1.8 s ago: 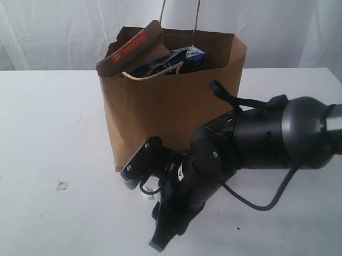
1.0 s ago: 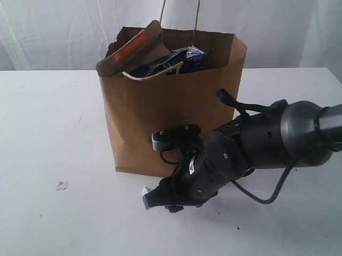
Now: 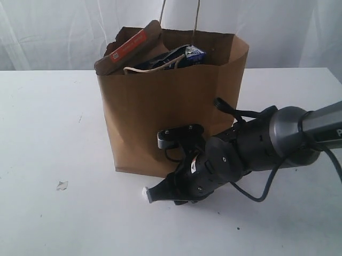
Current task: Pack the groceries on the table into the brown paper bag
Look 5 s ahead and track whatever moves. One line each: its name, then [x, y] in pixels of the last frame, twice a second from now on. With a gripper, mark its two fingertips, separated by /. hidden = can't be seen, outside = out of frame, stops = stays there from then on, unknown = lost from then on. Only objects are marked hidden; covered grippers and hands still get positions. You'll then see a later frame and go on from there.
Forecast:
white garlic clove: hidden hidden hidden [205, 122] [213, 52] hidden hidden hidden hidden hidden hidden
robot's right gripper: [171, 195]/[186, 190] [180, 195]/[183, 194] [196, 193]/[199, 192] [207, 150]/[210, 149] [234, 32]/[237, 31] [217, 42]/[219, 41] [216, 54]/[219, 53] [209, 51]/[232, 47] outside [282, 19]/[314, 8] [270, 176]/[292, 152]

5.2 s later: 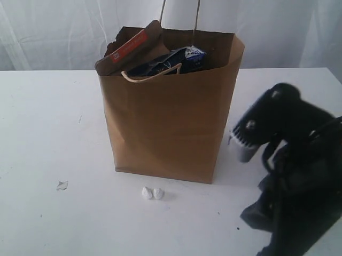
robot's right gripper: [249, 222]/[264, 192] [174, 226]/[180, 197] [166, 224]/[166, 197] [157, 222]/[161, 195] [152, 220]/[156, 194] [149, 208]/[155, 184] [156, 205]/[162, 181] [157, 210]/[163, 187] [163, 211]/[165, 205] [167, 221]/[169, 217] [182, 201]/[185, 196]

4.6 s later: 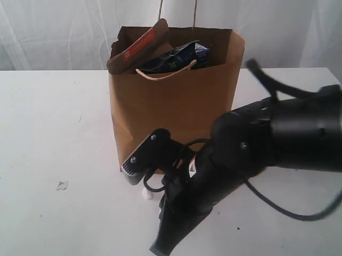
robot's right gripper: [167, 219]/[169, 215] [192, 199]/[196, 194] [255, 117]/[259, 114] [228, 9]/[232, 7] [226, 37]/[230, 35] [222, 27]/[246, 18] [265, 121]/[284, 95] [223, 230]/[234, 199] [163, 223]/[183, 204] [139, 209]/[163, 189] [137, 212]/[160, 193]

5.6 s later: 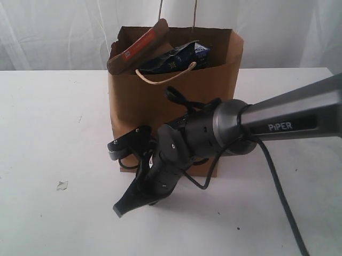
white garlic clove: hidden hidden [194, 196] [223, 123] [240, 57] hidden hidden hidden hidden hidden hidden
robot's right gripper: [144, 203]/[149, 199] [167, 209]/[170, 207] [197, 202]/[199, 200] [226, 145]/[229, 144] [245, 11]/[248, 11] [228, 32]/[231, 32] [224, 38]/[239, 34] [239, 16]/[259, 11] [297, 23]/[297, 23] [321, 89]/[322, 89] [290, 116]/[290, 116]

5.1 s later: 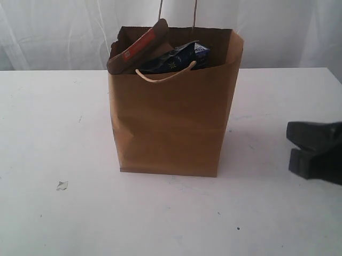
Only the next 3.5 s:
robot's right gripper: [291, 132]/[291, 132] [339, 176]/[339, 176] outside outside stops

